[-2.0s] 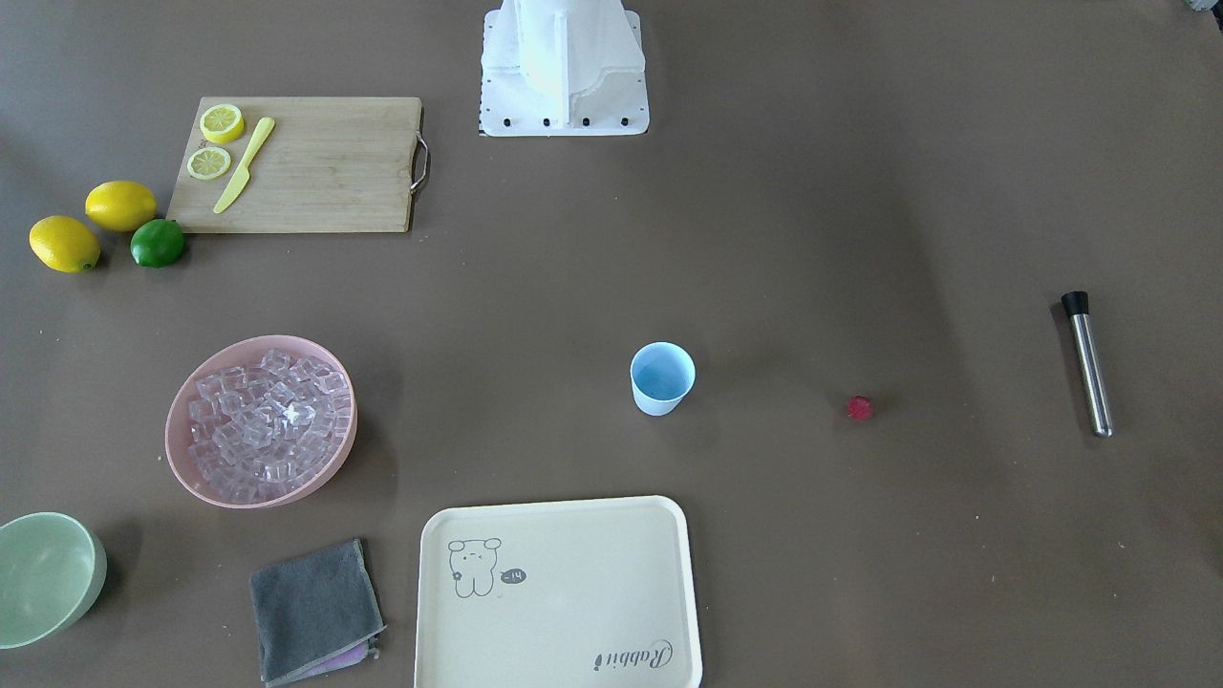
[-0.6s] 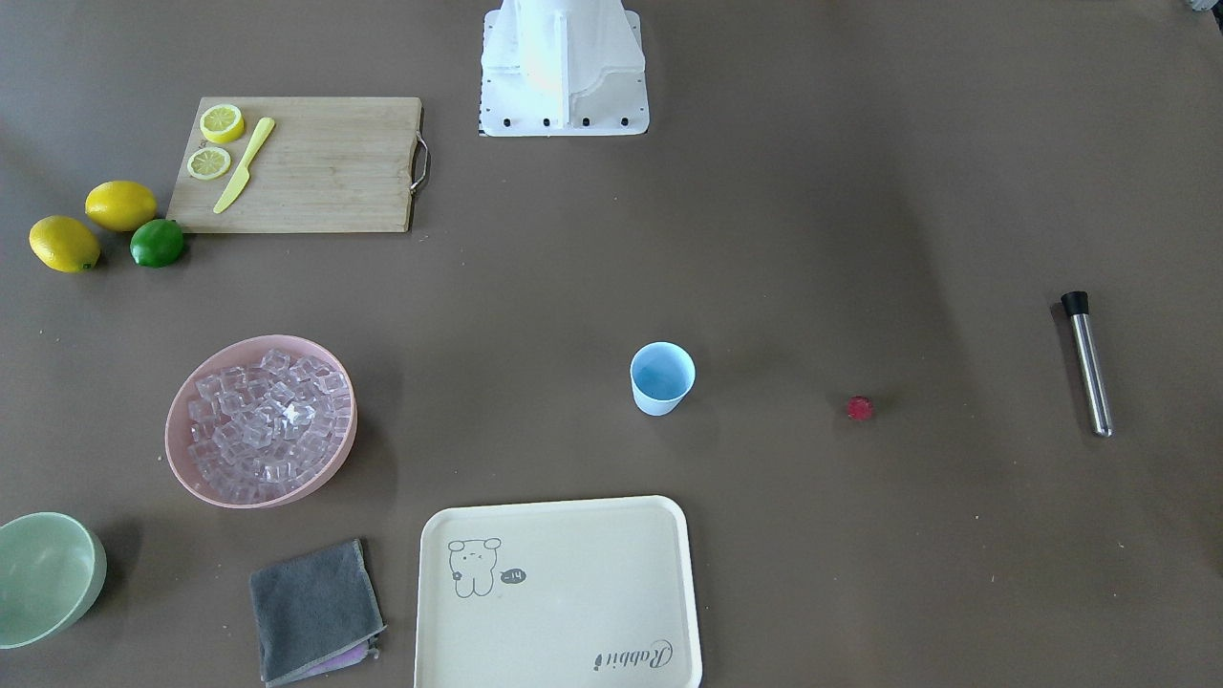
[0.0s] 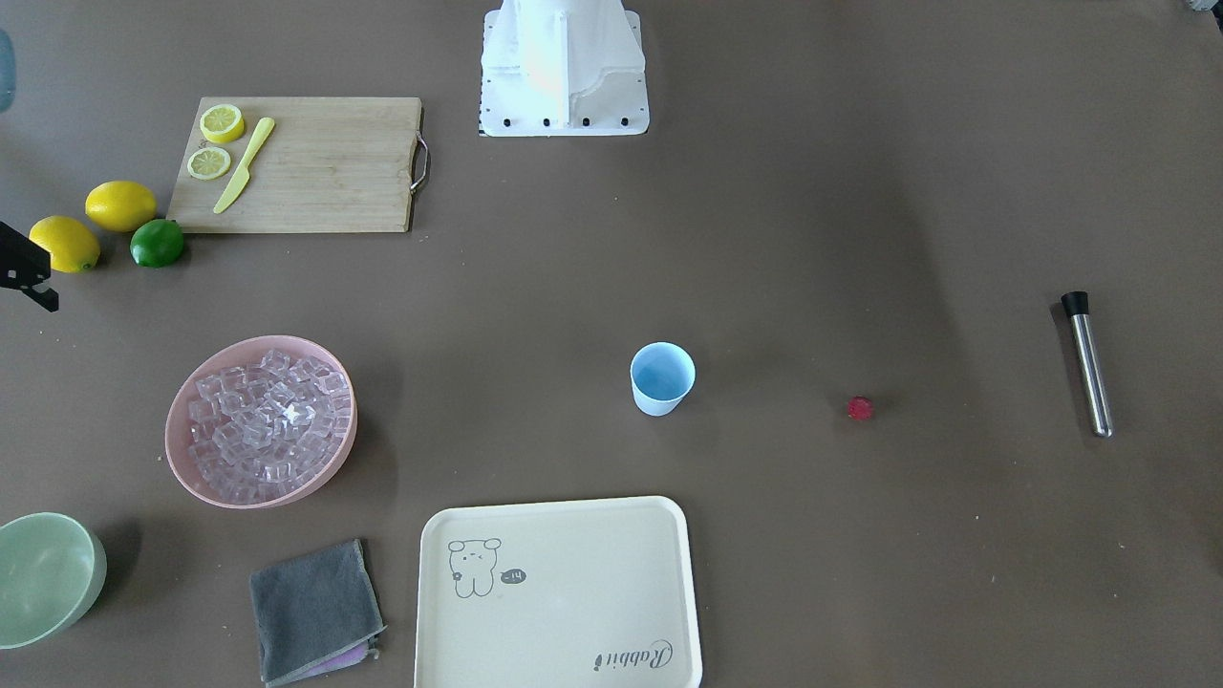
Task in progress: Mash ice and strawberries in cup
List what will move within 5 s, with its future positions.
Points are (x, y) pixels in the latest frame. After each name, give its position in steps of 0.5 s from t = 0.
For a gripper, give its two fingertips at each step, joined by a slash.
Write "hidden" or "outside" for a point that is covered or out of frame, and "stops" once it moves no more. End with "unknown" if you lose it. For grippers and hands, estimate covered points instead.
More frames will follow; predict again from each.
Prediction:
clear ice cube: (287, 428) (287, 428) (287, 428) (287, 428) (287, 428) (287, 428) (287, 428) (287, 428) (288, 425) (291, 420) (340, 405)
robot's right gripper: (57, 307)/outside (225, 325)/(140, 362) (263, 349)/(184, 393) (290, 359)/(216, 407) (288, 369)/(221, 420) (300, 397)/(239, 449) (306, 411)/(257, 453) (307, 410)/(266, 445) (302, 415)/(275, 436) (301, 416)/(284, 428) (301, 411)/(284, 423)

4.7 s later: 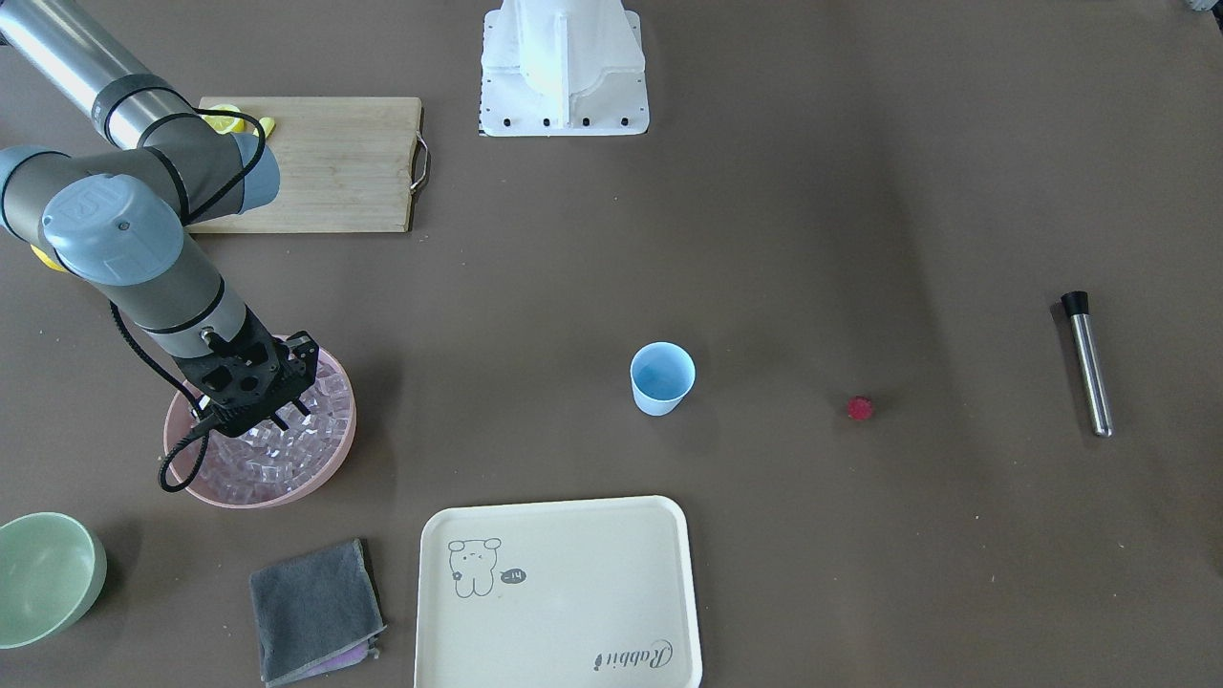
clear ice cube: (292, 417) (386, 393) (479, 369) (572, 346) (638, 350) hidden hidden hidden hidden hidden hidden
robot's right gripper: (303, 414)/(286, 426) (314, 403)/(296, 415) (445, 362)/(427, 372) (582, 341)/(564, 349) (649, 347)/(632, 354) (672, 350)/(654, 356) (678, 350)/(659, 357) (647, 319)/(581, 351) (478, 339)/(408, 376) (354, 359)/(278, 393) (313, 384)/(240, 416)

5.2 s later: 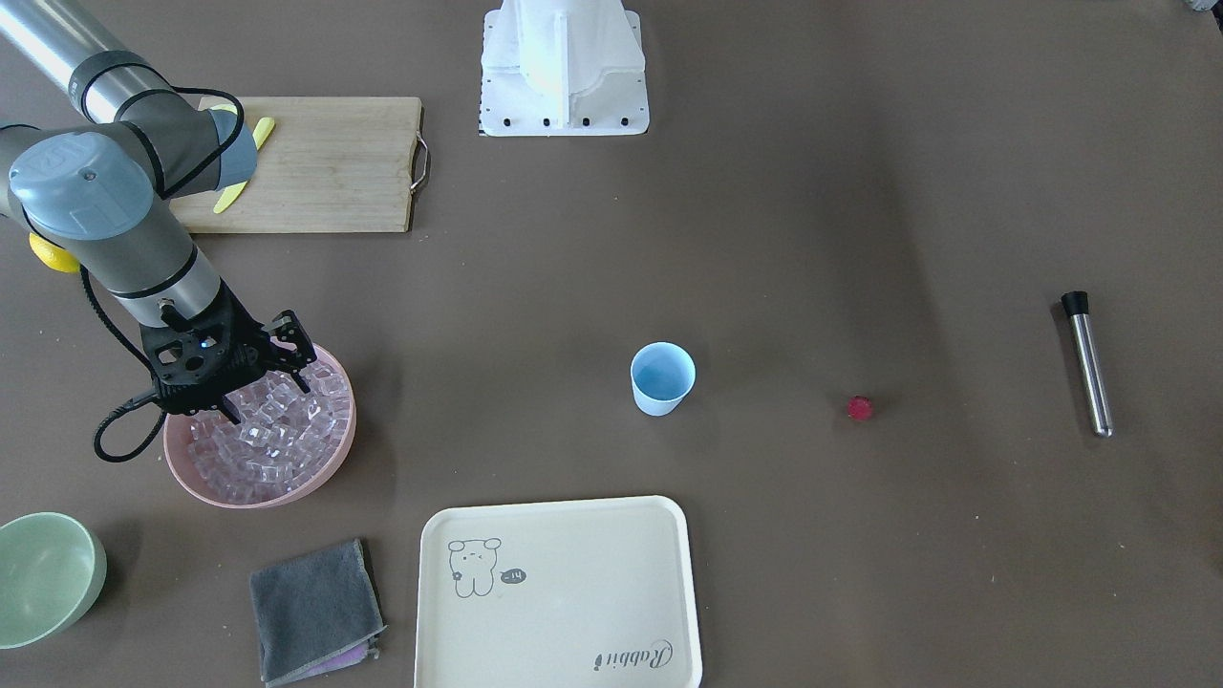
robot's right gripper: (306, 389)/(238, 420) (299, 400)/(256, 420) (296, 398)/(260, 415) (293, 396)/(260, 411) (288, 400)/(271, 407) (282, 401)/(282, 401) (278, 400)/(278, 400) (284, 404)/(272, 408) (294, 407)/(221, 421) (300, 401)/(216, 397) (321, 400)/(247, 389)

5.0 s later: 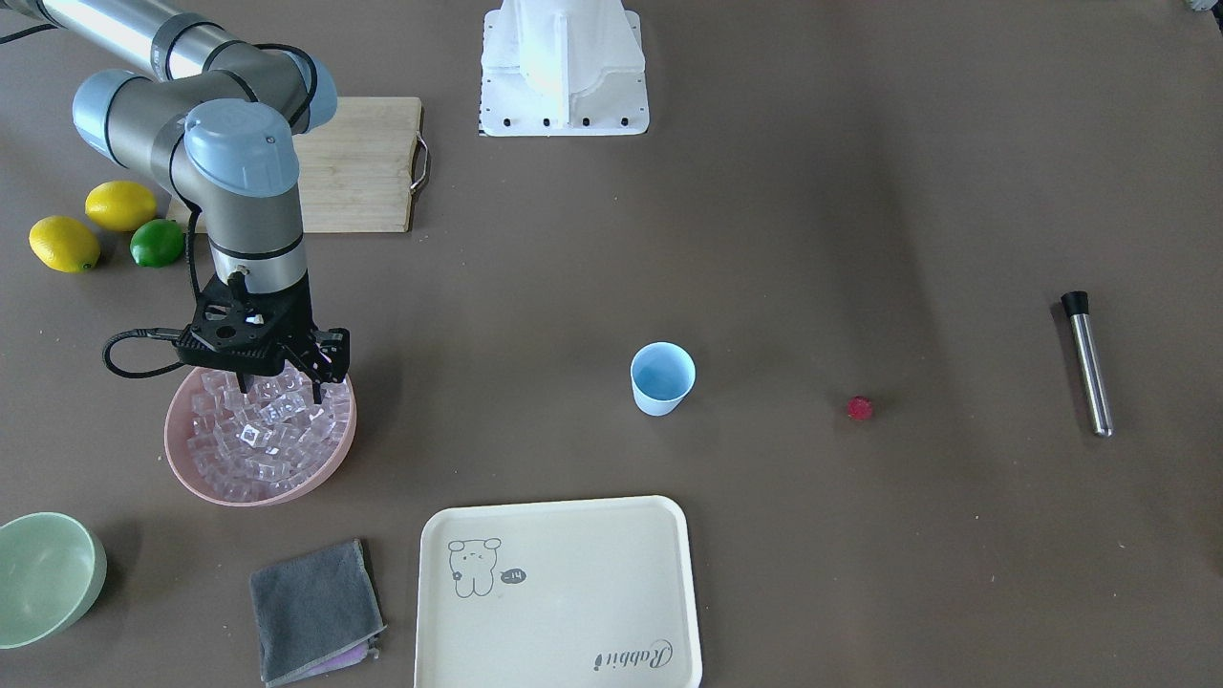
clear ice cube: (275, 411) (276, 410) (276, 410) (277, 409) (279, 407) (281, 405) (385, 385) (492, 365) (575, 360) (649, 361) (658, 373)
robot's right gripper: (320, 400)/(248, 390) (302, 412)/(255, 401) (298, 422)/(261, 411) (294, 419)/(264, 409) (297, 415)/(273, 407) (296, 414)/(271, 407) (319, 413)/(292, 407) (481, 388)/(454, 385) (639, 369)/(613, 369) (675, 382)/(651, 383) (689, 372)/(645, 375)

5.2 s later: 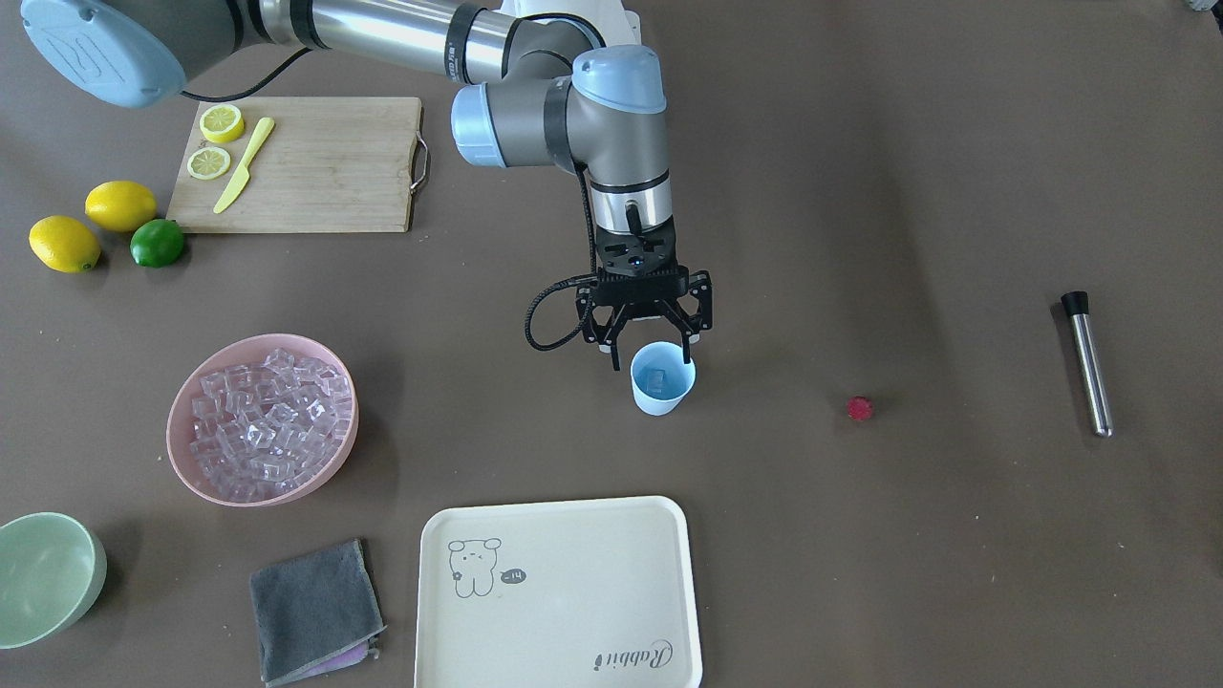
clear ice cube: (279, 417) (279, 417) (279, 417) (279, 417) (279, 417) (279, 417) (279, 417) (278, 417) (298, 413) (414, 385) (529, 357)
robot's right gripper: (681, 365)/(624, 371) (533, 374)/(456, 388) (375, 395)/(298, 411) (298, 405)/(223, 428) (305, 409)/(241, 427) (301, 410)/(252, 424) (297, 412)/(262, 421) (292, 414)/(268, 421) (289, 408)/(267, 414) (329, 386)/(306, 391) (500, 347)/(479, 351)

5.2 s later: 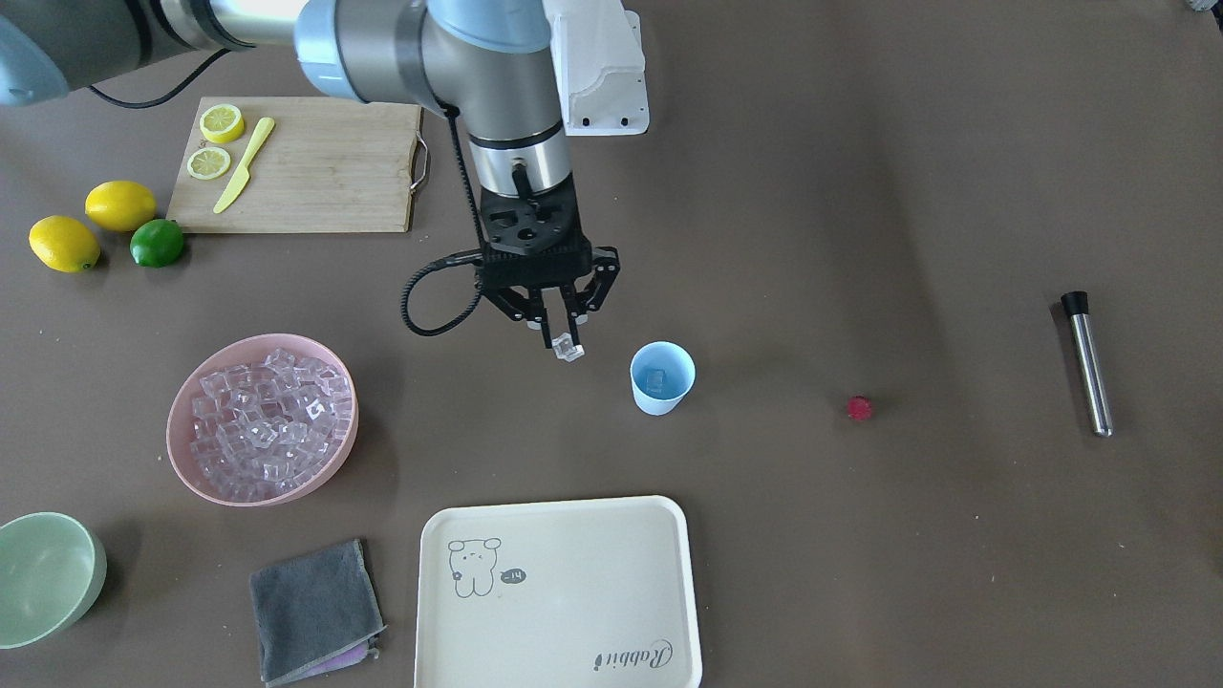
clear ice cube: (568, 348) (599, 360) (630, 371) (661, 383) stops
robot's left gripper: outside outside outside outside outside outside outside outside/(1221, 367) (1106, 401)/(1041, 419) (995, 400)/(927, 414) (921, 396)/(853, 402)
robot's right gripper: (570, 343)/(548, 346) (671, 365)/(651, 368) (681, 359)/(659, 362) (678, 354)/(619, 366) (536, 368)/(458, 392) (330, 400)/(243, 432) (78, 433)/outside outside outside outside outside

